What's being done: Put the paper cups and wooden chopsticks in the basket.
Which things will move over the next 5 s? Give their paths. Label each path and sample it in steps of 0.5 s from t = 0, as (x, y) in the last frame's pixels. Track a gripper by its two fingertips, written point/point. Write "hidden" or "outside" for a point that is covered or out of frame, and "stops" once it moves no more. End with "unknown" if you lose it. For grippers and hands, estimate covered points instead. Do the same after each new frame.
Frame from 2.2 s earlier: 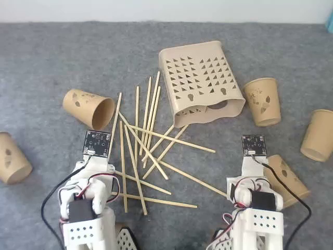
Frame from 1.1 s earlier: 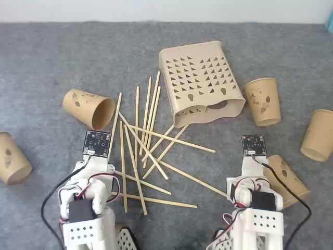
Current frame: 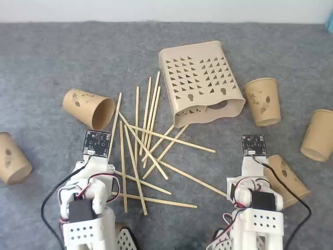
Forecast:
beige plastic basket: (201, 84) (201, 84) (201, 84) (201, 84) (201, 84) (201, 84) (201, 84) (200, 84) (199, 83) (195, 86) (188, 97)
left gripper: (99, 170)/(105, 171) (99, 170)/(105, 171) (99, 167)/(105, 167) (115, 160)/(123, 163) (128, 147)/(151, 156) (132, 133)/(161, 146) (133, 126)/(161, 137) (141, 121)/(165, 129) (157, 115)/(171, 121) (164, 106)/(174, 109) (158, 91)/(173, 94)
right gripper: (251, 177)/(245, 177) (251, 177)/(245, 177) (257, 178)/(251, 177) (270, 180)/(263, 178) (273, 180)/(266, 179) stops

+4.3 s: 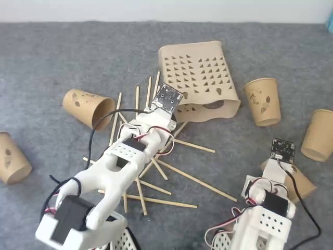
beige plastic basket: (198, 82) (191, 92) (183, 103) (180, 107) (180, 107) (180, 107) (179, 106) (178, 105) (178, 105) (178, 104) (182, 100)
left gripper: (166, 111)/(174, 116) (160, 97)/(173, 100) (154, 82)/(172, 85) (148, 89)/(169, 99) (140, 123)/(168, 136) (138, 146)/(167, 162) (140, 134)/(167, 147) (141, 126)/(169, 136) (142, 133)/(171, 143) (143, 131)/(170, 136) (151, 126)/(160, 127)

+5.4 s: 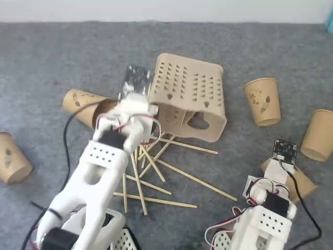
beige plastic basket: (188, 97) (199, 90) (207, 72) (207, 67) (201, 67) (199, 68) (197, 68) (193, 68) (202, 74) (204, 81) (199, 59)
left gripper: (148, 108)/(154, 109) (158, 83)/(163, 85) (168, 62)/(174, 63) (167, 57)/(173, 58) (162, 57)/(168, 58) (160, 60)/(166, 61) (157, 58)/(163, 59) (152, 58)/(158, 59) (162, 69)/(168, 69) (164, 70)/(170, 72) (159, 55)/(164, 56)

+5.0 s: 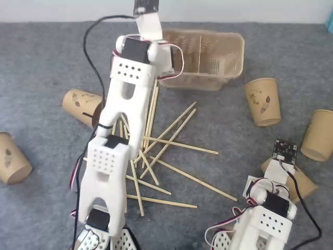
beige plastic basket: (199, 59) (199, 66) (198, 70) (198, 71) (198, 70) (196, 65) stops
brown paper cup: (288, 181) (288, 181) (288, 181) (288, 181) (288, 181) (288, 181) (289, 180) (290, 179) (281, 185) stops
left gripper: (159, 55)/(164, 56) (159, 63)/(165, 64) (158, 65)/(164, 66) (158, 64)/(164, 64) (154, 63)/(172, 64) (144, 65)/(180, 65) (118, 74)/(162, 71) (88, 121)/(124, 110) (92, 140)/(125, 132) (93, 139)/(124, 132) (93, 137)/(124, 131)
right gripper: (274, 180)/(268, 179) (274, 180)/(268, 179) (274, 180)/(268, 179) (274, 180)/(268, 179) (274, 180)/(268, 179) (274, 180)/(268, 179) (276, 179)/(270, 177) (279, 167)/(273, 166) (281, 145)/(274, 144) (270, 97)/(258, 96) (259, 49)/(243, 47)

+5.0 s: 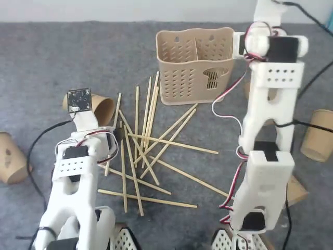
beige plastic basket: (196, 66) (198, 67) (198, 69) (198, 71) (198, 72) (195, 74) (194, 77) (196, 80) stops
right gripper: (259, 49)/(243, 47) (244, 52)/(232, 50) (245, 53)/(234, 52) (249, 55)/(237, 53) (242, 56)/(229, 55) (235, 58)/(228, 58) (235, 65)/(229, 65) (238, 73)/(232, 72) (250, 72)/(239, 70) (275, 107)/(261, 103) (299, 165)/(286, 161)

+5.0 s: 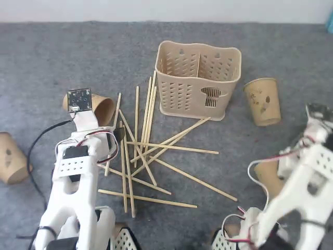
brown paper cup: (279, 185) (279, 185) (286, 186) (283, 184) (280, 183) (276, 176) (262, 158) (249, 129) stops
right gripper: (299, 165)/(286, 161) (303, 187)/(291, 192) (302, 194)/(291, 199) (306, 194)/(295, 194) (305, 194)/(297, 192) (301, 187)/(296, 185) (281, 163)/(276, 161) (267, 128)/(262, 127) (267, 128)/(262, 126) (269, 129)/(262, 126) (271, 131)/(257, 127)

